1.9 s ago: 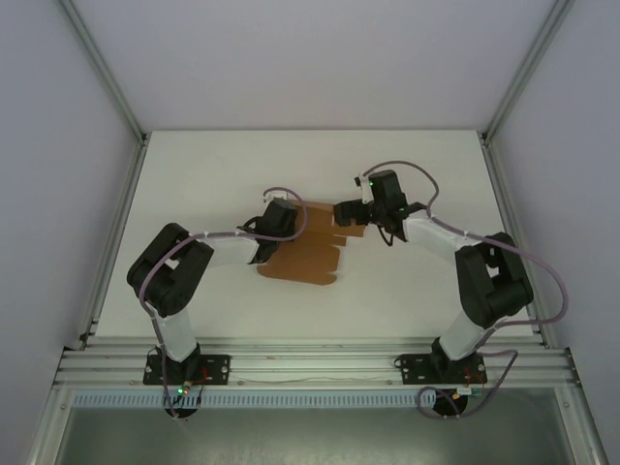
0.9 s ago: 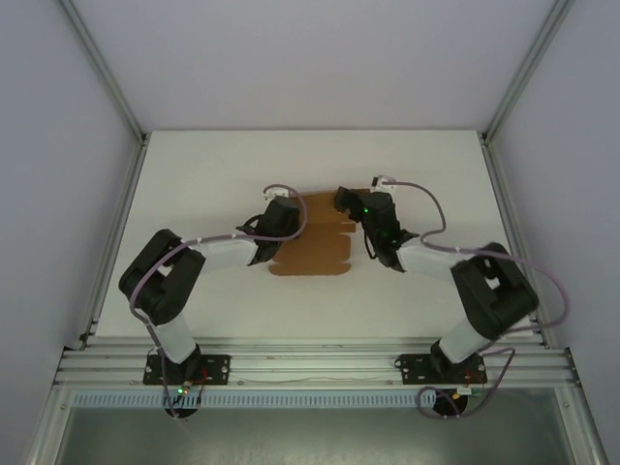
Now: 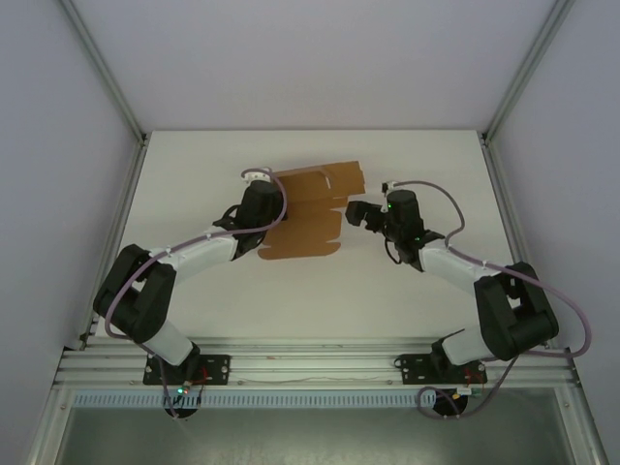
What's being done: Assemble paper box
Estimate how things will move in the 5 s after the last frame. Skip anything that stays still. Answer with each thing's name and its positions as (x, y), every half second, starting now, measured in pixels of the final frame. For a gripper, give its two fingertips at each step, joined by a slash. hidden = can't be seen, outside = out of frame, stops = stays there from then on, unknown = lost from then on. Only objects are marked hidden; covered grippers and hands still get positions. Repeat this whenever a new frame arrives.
brown cardboard box: (306, 210) (307, 213) (308, 217) (309, 221) (311, 224) (314, 223) (318, 222) (322, 221) (326, 218) (319, 219) (317, 221)
robot's left gripper: (281, 195)/(282, 195) (281, 197)/(283, 197) (281, 201)/(282, 201) (286, 203)/(287, 203) (293, 205)/(294, 205) (292, 207)/(293, 208) (291, 209)/(292, 209) (294, 205)/(295, 205) (301, 202)/(302, 202) (292, 205)/(293, 205) (298, 203)/(299, 203)
robot's right gripper: (345, 211)/(374, 208) (338, 206)/(366, 199) (323, 212)/(353, 201) (346, 205)/(376, 192) (351, 203)/(357, 197) (353, 208)/(358, 203) (354, 210)/(355, 210) (357, 194)/(357, 194) (359, 192)/(361, 192) (371, 200)/(399, 193) (372, 201)/(389, 197)

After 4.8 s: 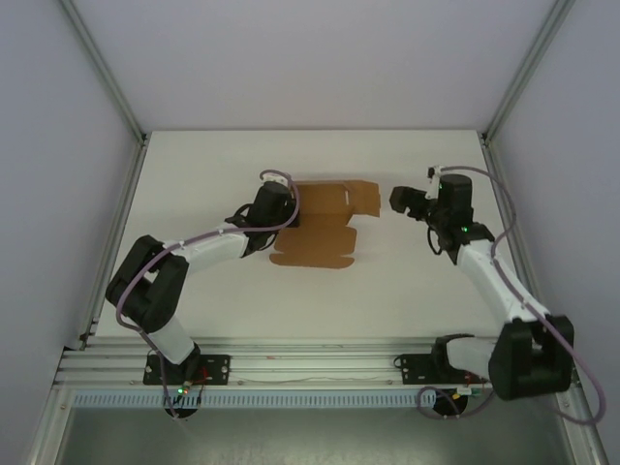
brown cardboard box: (318, 222) (316, 221) (315, 220) (317, 220) (317, 220) (328, 218) (334, 216) (340, 214) (342, 214) (344, 211) (346, 207)
robot's left gripper: (297, 204)/(298, 204) (298, 203)/(299, 203) (298, 203)/(299, 203) (294, 203)/(295, 203) (294, 203)/(296, 203) (301, 205)/(302, 205) (310, 204)/(312, 204) (314, 205)/(315, 205) (312, 203)/(313, 204) (313, 203)/(314, 203) (316, 198)/(317, 198)
robot's right gripper: (390, 195)/(416, 193) (353, 211)/(363, 204) (336, 207)/(345, 199) (328, 208)/(339, 199) (327, 208)/(337, 200) (341, 200)/(342, 199) (355, 193)/(356, 193) (356, 196)/(364, 195) (348, 192)/(357, 191) (356, 194)/(357, 194) (363, 183)/(364, 183)

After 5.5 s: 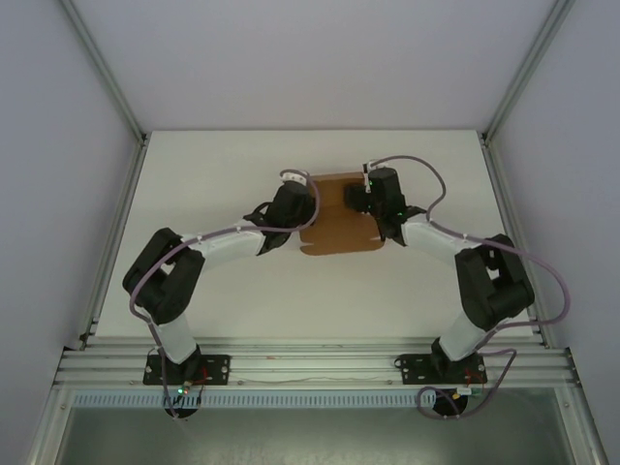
brown cardboard box: (340, 214) (333, 236) (334, 238) (333, 239) (331, 240) (328, 241) (328, 237) (328, 236) (327, 236) (327, 235) (307, 232)
robot's left gripper: (311, 200)/(312, 200) (310, 217)/(311, 217) (316, 215)/(317, 216) (314, 215)/(318, 217) (309, 217)/(316, 220) (315, 209)/(315, 209) (310, 207)/(312, 207) (298, 222)/(310, 224) (310, 208)/(313, 209) (313, 205)/(314, 205) (306, 199)/(307, 200)
robot's right gripper: (344, 192)/(365, 185) (350, 186)/(372, 178) (322, 195)/(325, 194) (314, 203)/(316, 202) (312, 205)/(313, 205) (311, 204)/(313, 204) (311, 202)/(312, 202) (312, 203)/(313, 203) (312, 203)/(313, 203) (313, 193)/(325, 193) (357, 175)/(388, 173)

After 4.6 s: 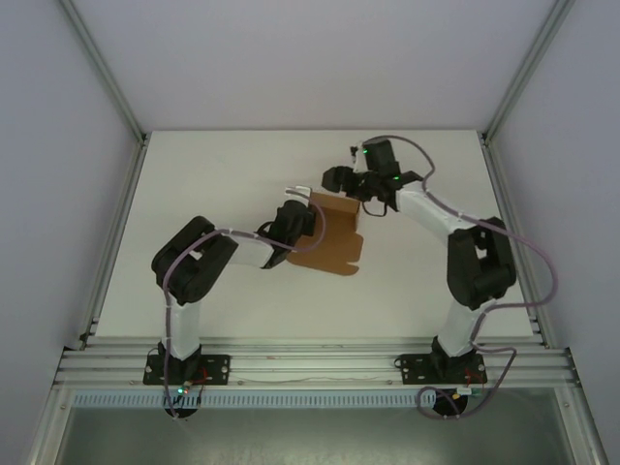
brown cardboard box: (327, 234) (302, 232) (294, 261) (300, 240) (302, 235) (304, 231) (304, 231) (303, 231) (303, 230) stops
robot's left gripper: (311, 206)/(312, 207) (308, 196)/(309, 197) (311, 234)/(311, 235) (317, 232)/(317, 233) (320, 222)/(319, 233) (323, 191)/(326, 218) (233, 180)/(270, 188) (227, 226)/(261, 225) (231, 228)/(264, 227) stops
robot's right gripper: (319, 185)/(335, 185) (363, 182)/(395, 179) (369, 193)/(401, 189) (370, 195)/(403, 191) (370, 196)/(402, 192) (374, 195)/(406, 190) (336, 197)/(349, 187) (319, 219)/(323, 212) (316, 220)/(319, 216) (312, 225)/(314, 222) (313, 228)/(314, 228)

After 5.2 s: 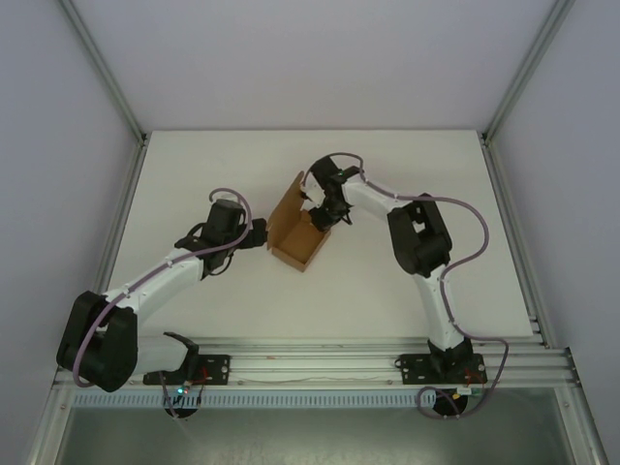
brown cardboard box: (299, 225) (305, 214) (309, 209) (311, 208) (314, 207) (315, 206) (316, 206) (317, 206) (319, 206) (321, 206) (325, 206)
robot's left gripper: (232, 229)/(265, 228) (228, 230)/(261, 228) (238, 225)/(270, 226) (259, 223)/(287, 222) (277, 222)/(295, 221) (287, 222)/(303, 222) (290, 219)/(303, 219) (291, 219)/(303, 220) (294, 218)/(305, 219) stops
robot's right gripper: (313, 227)/(314, 227) (319, 224)/(320, 224) (331, 236)/(339, 234) (320, 222)/(334, 219) (319, 235)/(335, 231) (325, 228)/(346, 224) (346, 221)/(357, 223) (337, 220)/(342, 221) (331, 219)/(336, 220) (336, 225)/(341, 226) (338, 231)/(342, 231)

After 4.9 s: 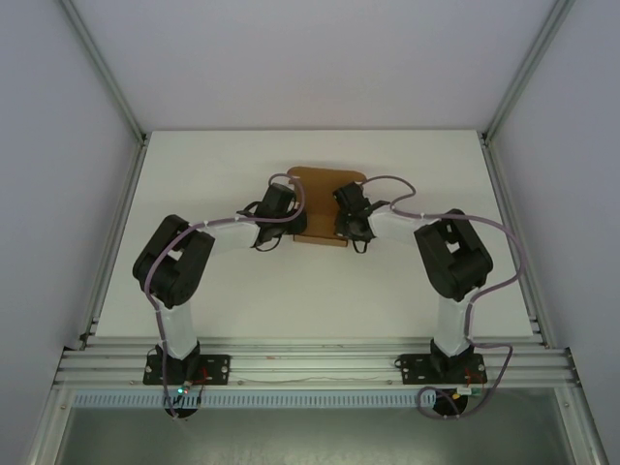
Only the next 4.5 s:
robot's right gripper: (339, 231)/(342, 231) (335, 230)/(345, 230) (352, 230)/(369, 231) (359, 222)/(364, 224) (350, 219)/(351, 219) (344, 218)/(347, 219) (346, 219)/(348, 220) (343, 217)/(347, 218) (345, 221)/(348, 222) (348, 224)/(348, 224)

